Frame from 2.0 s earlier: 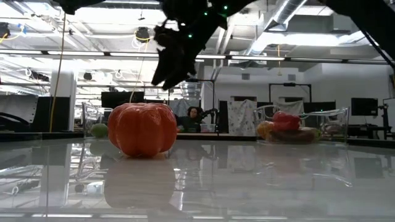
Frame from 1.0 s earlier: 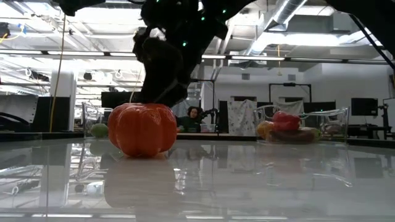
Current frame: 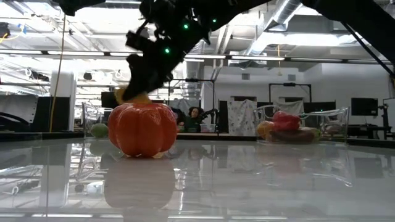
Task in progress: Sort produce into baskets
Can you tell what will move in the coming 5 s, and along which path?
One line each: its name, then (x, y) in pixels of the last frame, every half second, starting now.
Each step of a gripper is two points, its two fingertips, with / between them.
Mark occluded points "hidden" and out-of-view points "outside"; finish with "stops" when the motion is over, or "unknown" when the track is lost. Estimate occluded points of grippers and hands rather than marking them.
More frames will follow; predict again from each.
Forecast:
orange toy pumpkin: (142, 129) (142, 129) (142, 129) (154, 129) (184, 128) (185, 127) (196, 127) (211, 126) (229, 125) (265, 131) (261, 131)
yellow toy fruit: (133, 100) (147, 81) hidden hidden (124, 117) stops
robot's right gripper: (126, 100)/(135, 99) (138, 79)/(148, 81) (139, 84)/(151, 89) (132, 105)/(145, 106) (127, 113)/(145, 112) (135, 93)/(154, 94) (164, 140)/(181, 132) (175, 149)/(188, 139) (205, 81)/(214, 76) (242, 71)/(249, 76) (247, 100)/(248, 101)

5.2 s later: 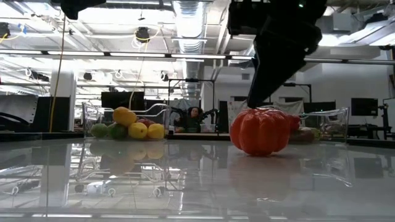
orange toy pumpkin: (260, 131) (264, 133) (261, 120) (268, 96) (271, 86) (269, 100) (268, 112) stops
robot's right gripper: (250, 107)/(250, 104) (256, 131)/(256, 124) (253, 118)/(253, 111) (250, 79)/(256, 65) (266, 90)/(274, 75) (273, 93)/(280, 78) (276, 94)/(284, 83) (391, 63)/outside outside outside outside

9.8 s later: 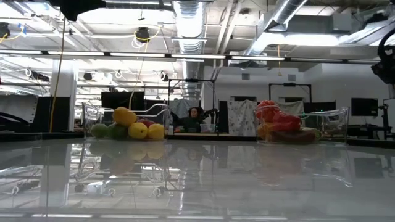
red bell pepper: hidden hidden hidden (389, 124) (361, 128) (353, 129) (355, 131) (356, 133) (356, 133) (356, 133) (351, 130)
robot's right gripper: outside outside outside outside (371, 86)/(373, 86) (346, 99)/(355, 95) (352, 111)/(353, 109) (351, 109)/(352, 108) (351, 112)/(358, 105) (356, 132)/(364, 124) (354, 128)/(358, 124)

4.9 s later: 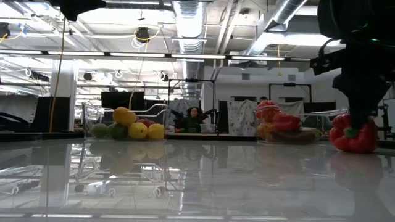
red bell pepper: (354, 133) (338, 107) (305, 92) (312, 96) (323, 132) stops
robot's left gripper: (104, 8)/outside (104, 7)/outside (104, 7)/outside (104, 6)/outside (104, 5)/outside outside outside outside (96, 19)/(78, 6) (103, 45)/(89, 35) (103, 59)/(91, 51)
robot's right gripper: (354, 129)/(358, 125) (340, 101)/(344, 96) (306, 86)/(310, 80) (308, 90)/(314, 84) (310, 92)/(322, 83) (284, 64)/(294, 76) (299, 81)/(307, 90) (301, 68)/(302, 83) (300, 69)/(303, 84) (300, 73)/(304, 88) (300, 74)/(304, 89)

